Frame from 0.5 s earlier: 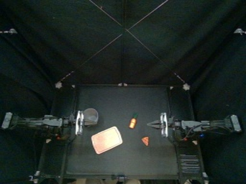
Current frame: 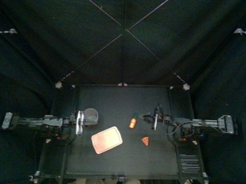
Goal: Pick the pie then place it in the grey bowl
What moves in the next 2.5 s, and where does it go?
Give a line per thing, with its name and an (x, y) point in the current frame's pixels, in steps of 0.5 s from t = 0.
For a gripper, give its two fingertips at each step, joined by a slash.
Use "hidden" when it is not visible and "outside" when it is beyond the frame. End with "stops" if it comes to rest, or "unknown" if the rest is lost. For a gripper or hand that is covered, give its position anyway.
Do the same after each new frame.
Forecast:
right gripper: (139, 117)/(139, 116) (136, 121)/(138, 113) (150, 141)/(147, 133) (151, 145)/(147, 138) (149, 145)/(145, 139) (147, 146)/(144, 139)

